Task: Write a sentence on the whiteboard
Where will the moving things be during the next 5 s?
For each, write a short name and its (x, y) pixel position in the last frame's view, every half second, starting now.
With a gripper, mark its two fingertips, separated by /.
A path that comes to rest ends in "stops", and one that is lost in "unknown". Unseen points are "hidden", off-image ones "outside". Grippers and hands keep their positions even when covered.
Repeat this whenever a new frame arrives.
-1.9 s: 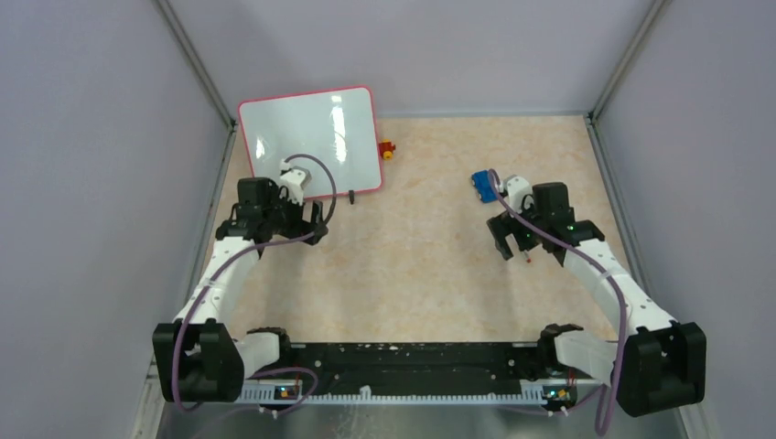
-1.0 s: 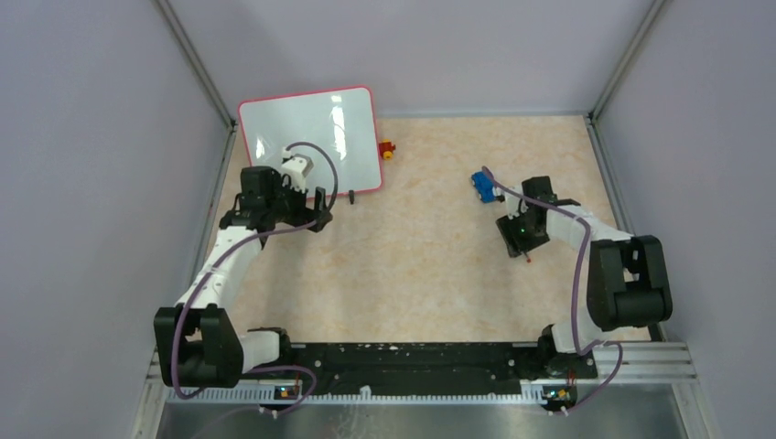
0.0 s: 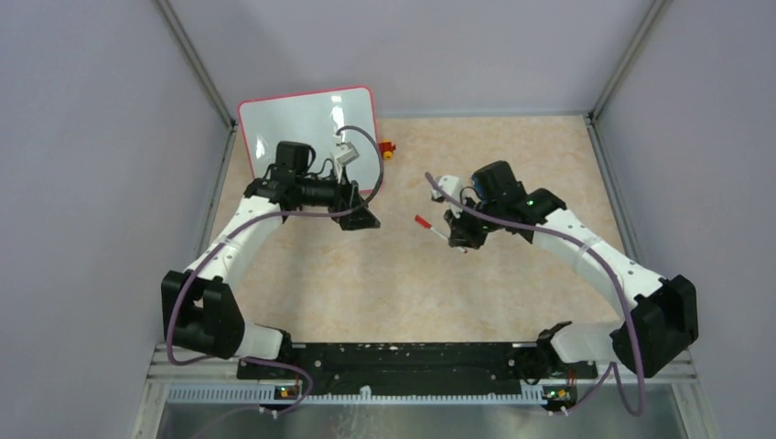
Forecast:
white marker: (445, 238) (417, 251) (417, 251) (412, 246) (408, 201) (411, 194) (412, 193) (417, 192) (442, 172) (496, 172) (504, 190)
red marker cap: (422, 222) (395, 245) (394, 245) (390, 241) (381, 203) (381, 197) (381, 196) (380, 197) (363, 192) hidden hidden
robot's left gripper: (368, 206)/(379, 222) (389, 243)/(393, 247) (395, 247)/(396, 248) (394, 245)/(394, 245) (386, 203)/(385, 204) (387, 199)/(386, 199) (387, 199)/(387, 201) (389, 203)/(389, 204) (364, 194)/(364, 194) (347, 185)/(349, 186) (312, 244)/(314, 245)
robot's right gripper: (451, 241)/(451, 241) (426, 253)/(426, 253) (425, 252)/(425, 252) (422, 251)/(432, 216) (417, 208)/(432, 184) (404, 197)/(407, 192) (401, 193)/(403, 191) (401, 196)/(401, 196) (451, 163)/(451, 163) (500, 170)/(500, 170) (504, 189)/(505, 189)

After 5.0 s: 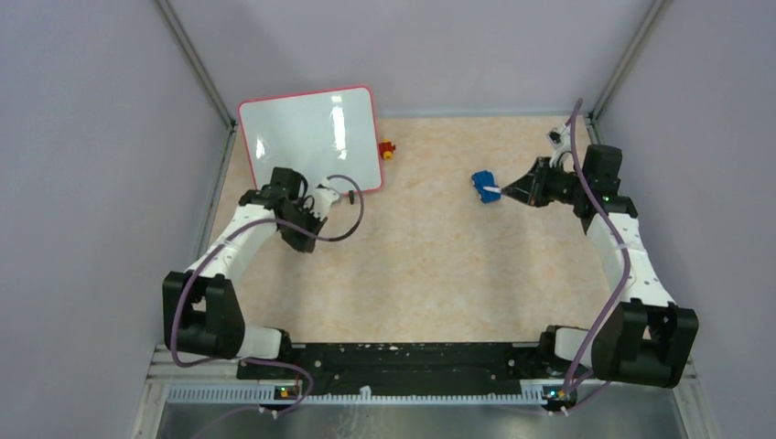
red-framed whiteboard: (312, 144) (312, 144) (312, 144) (312, 144) (312, 144) (312, 144) (312, 144) (334, 146) (355, 149) (366, 150) (366, 150)
robot's left gripper: (310, 247)/(312, 249) (298, 272)/(300, 273) (294, 268)/(302, 276) (294, 260)/(310, 275) (319, 207)/(337, 218) (338, 198)/(358, 201) (345, 197)/(358, 198) (370, 198)/(372, 199) (405, 212)/(416, 213) (408, 213)/(435, 223) (378, 198)/(384, 231)

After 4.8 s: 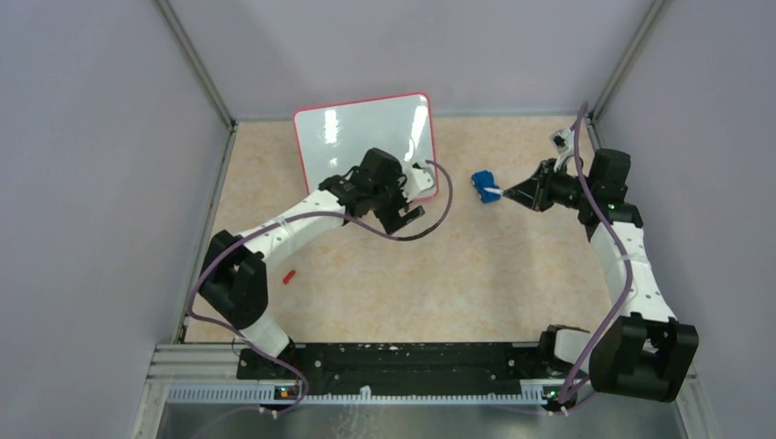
red-framed whiteboard: (366, 150) (366, 150) (366, 150) (366, 150) (361, 152) (381, 173) (404, 199) (412, 213) stops
white marker: (506, 193) (505, 193) (504, 194) (504, 195) (503, 195) (503, 196) (501, 197) (498, 198) (496, 196) (499, 181) (492, 172)
robot's left gripper: (389, 192)/(404, 223) (365, 208)/(348, 236) (365, 213)/(345, 227) (360, 213)/(347, 222) (362, 221)/(360, 222) (383, 249)/(380, 250) (409, 274)/(406, 275) (417, 287)/(413, 289) (433, 287)/(403, 303) (444, 278)/(421, 310) (378, 173)/(396, 201)
robot's right gripper: (506, 191)/(507, 191) (505, 192)/(505, 192) (504, 193)/(505, 192) (504, 193)/(504, 193) (504, 194)/(504, 194) (504, 194)/(504, 194) (502, 196)/(503, 196) (501, 197)/(501, 197) (500, 196)/(501, 196) (504, 179)/(504, 178) (502, 167)/(503, 167)

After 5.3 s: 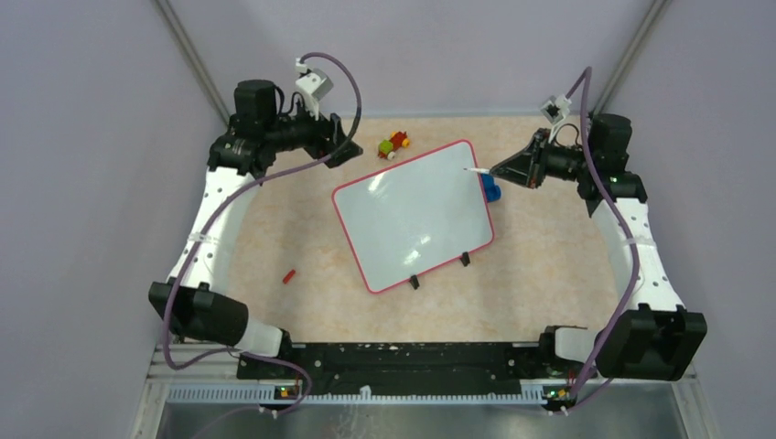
white marker: (485, 171) (477, 185) (466, 194) (450, 201) (433, 204) (408, 191) (377, 199) (380, 204) (380, 206) stops
robot's left gripper: (344, 132)/(363, 150) (378, 150)/(386, 153) (409, 166)/(411, 168) (417, 172)/(418, 173) (404, 159)/(413, 163) (317, 134)/(338, 141) (326, 173)/(339, 177) (349, 186)/(353, 187) (354, 190)/(354, 191) (349, 189)/(355, 191) (350, 183)/(353, 185)
robot's right gripper: (490, 170)/(491, 170) (482, 184)/(482, 183) (470, 190)/(470, 190) (446, 202)/(446, 201) (435, 205)/(435, 204) (414, 176)/(414, 175) (375, 199)/(376, 198) (379, 202)/(379, 201) (378, 204)/(379, 203) stops

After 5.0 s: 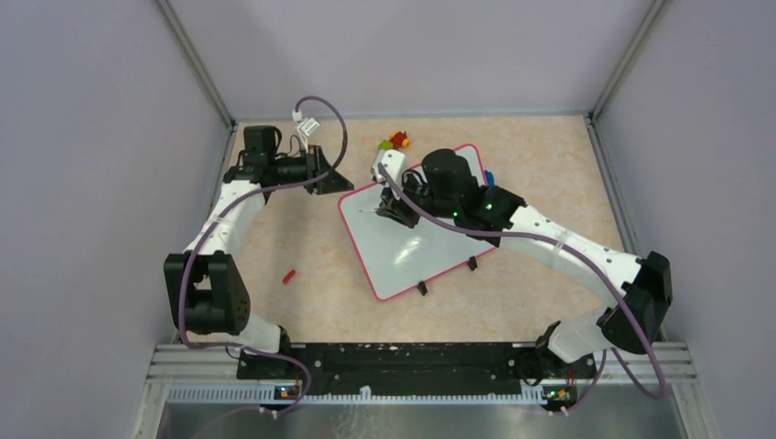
robot's left gripper: (350, 184)/(353, 185) (357, 191)/(357, 191) (350, 162)/(355, 165) (376, 173)/(379, 175) (395, 190)/(396, 191) (397, 191)/(398, 191) (398, 189)/(402, 193) (361, 178)/(367, 182) (361, 181)/(365, 185) stops

